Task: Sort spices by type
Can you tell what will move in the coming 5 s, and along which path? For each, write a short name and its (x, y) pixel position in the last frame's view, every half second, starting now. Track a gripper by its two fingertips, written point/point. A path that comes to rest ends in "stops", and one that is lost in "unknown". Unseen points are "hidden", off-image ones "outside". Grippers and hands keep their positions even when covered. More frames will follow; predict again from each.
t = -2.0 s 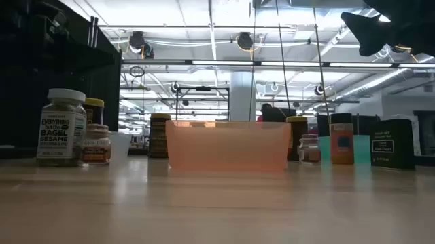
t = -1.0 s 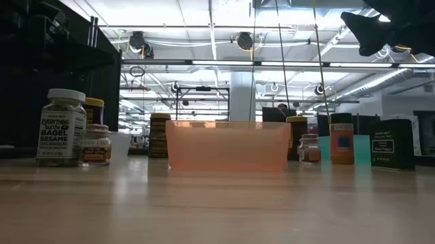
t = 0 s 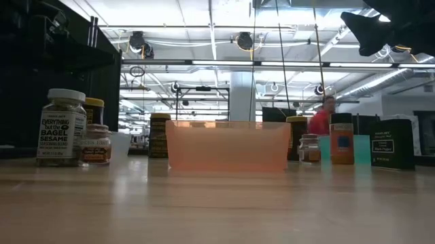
robot's left gripper: (112, 60)/(110, 57) (112, 60)/(110, 57) (112, 48)/(109, 42) outside (122, 16)/(117, 6) outside outside (151, 27)/(151, 21) (153, 24)/(152, 20) stops
robot's right gripper: outside/(342, 15) outside/(342, 15) outside/(343, 12) (328, 2)/(323, 23) (291, 14)/(298, 32) (292, 22)/(302, 38) (305, 28)/(317, 45) (304, 60)/(321, 74) (299, 56)/(313, 72) (280, 60)/(297, 76) (282, 90)/(303, 104)

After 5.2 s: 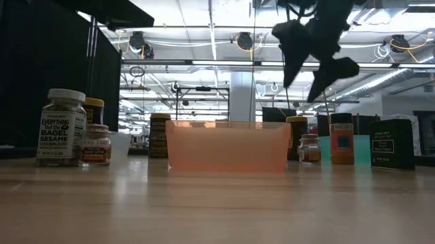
small glass saffron jar: (309, 149) (309, 149) (309, 149) (309, 149) (309, 149) (309, 149) (305, 132) (300, 110) (245, 77) (244, 105) (237, 121)
robot's left gripper: (153, 22)/(153, 20) (153, 22)/(153, 19) (153, 22)/(153, 20) (152, 23)/(153, 21) (152, 26)/(152, 24) (152, 25)/(152, 23) (152, 25)/(152, 23) (152, 24)/(153, 21) (150, 7)/(151, 4) outside outside
robot's right gripper: (285, 87)/(306, 100) (306, 96)/(325, 96) (290, 111)/(310, 111) (293, 129)/(313, 127) (299, 145)/(319, 143) (296, 152)/(316, 151) (302, 152)/(312, 151) (293, 101)/(303, 103) (243, 75)/(250, 79) (242, 105)/(246, 106) (235, 118)/(239, 119)

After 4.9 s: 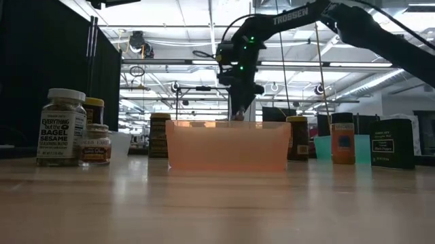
robot's left gripper: outside outside outside outside outside (142, 7)/(140, 2) (147, 21)/(146, 14) (159, 63)/(159, 60) (157, 91)/(159, 92) (166, 102)/(166, 103) (164, 115)/(165, 114)
robot's right gripper: (235, 115)/(240, 116) (235, 128)/(240, 128) (238, 139)/(242, 139) (238, 139)/(244, 138) (231, 92)/(237, 94) (209, 2)/(212, 6) (259, 34)/(263, 35) (280, 31)/(286, 33) (274, 30)/(280, 34) (275, 35)/(279, 39) (276, 38)/(281, 42)

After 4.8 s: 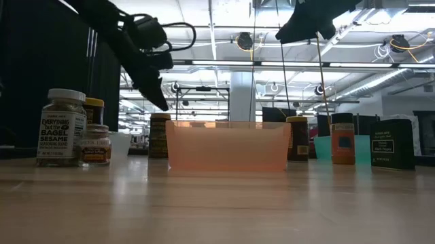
dark jar with yellow lid: (160, 136) (157, 136) (156, 136) (157, 136) (166, 124) (182, 104) (197, 84) (198, 100) (197, 114) (199, 120) (198, 126)
translucent orange bin: (228, 146) (228, 146) (228, 146) (228, 146) (228, 146) (228, 146) (228, 146) (226, 146) (223, 146) (219, 146) (215, 146)
robot's left gripper: (164, 111)/(165, 110) (160, 121)/(161, 121) (158, 120)/(158, 119) (155, 122)/(156, 122) (163, 109)/(163, 108) (191, 44)/(190, 37) (198, 56)/(197, 46) (197, 88)/(199, 85) (198, 91)/(199, 88) (196, 104)/(198, 102) (199, 104)/(200, 103)
robot's right gripper: (276, 38)/(281, 42) (277, 39)/(281, 42) (277, 39)/(281, 43) (277, 39)/(281, 43) (277, 39)/(281, 43) (281, 43)/(285, 47) (290, 44)/(294, 48) stops

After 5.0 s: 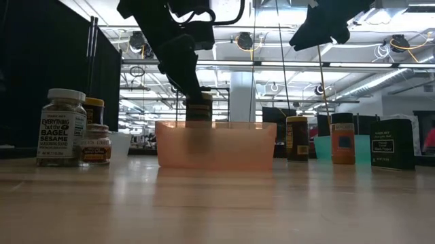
robot's left gripper: (199, 104)/(200, 103) (195, 107)/(196, 104) (190, 95)/(189, 92) (197, 56)/(196, 54) (173, 18)/(171, 11) (170, 16)/(167, 10) (170, 18)/(169, 9) (172, 11)/(171, 4) (173, 10)/(171, 3) (172, 13)/(170, 6) (172, 13)/(170, 6)
robot's right gripper: (290, 45)/(294, 49) (290, 45)/(294, 49) (290, 43)/(294, 47) (291, 18)/(295, 27) outside outside outside outside outside outside outside

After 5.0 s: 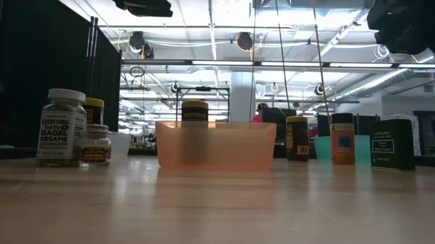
seasoning jar with white lid: hidden hidden (299, 72) (317, 95) (332, 116) (332, 129) (328, 136) (329, 142) stops
robot's left gripper: (172, 13)/(170, 6) (172, 13)/(170, 6) (172, 13)/(170, 6) (172, 13)/(170, 7) (171, 14)/(169, 7) (170, 18)/(167, 12) (170, 18)/(166, 13) (170, 18)/(166, 13) (170, 18)/(166, 13) (169, 21)/(165, 17) (169, 21)/(165, 17)
robot's right gripper: outside (375, 18)/(399, 23) (298, 57)/(309, 61) (315, 99)/(325, 99) (327, 103)/(336, 102) (327, 116)/(336, 116) (322, 122)/(330, 122) (320, 122)/(331, 122) (327, 112)/(335, 110) (335, 120)/(335, 120) (324, 123)/(324, 123)

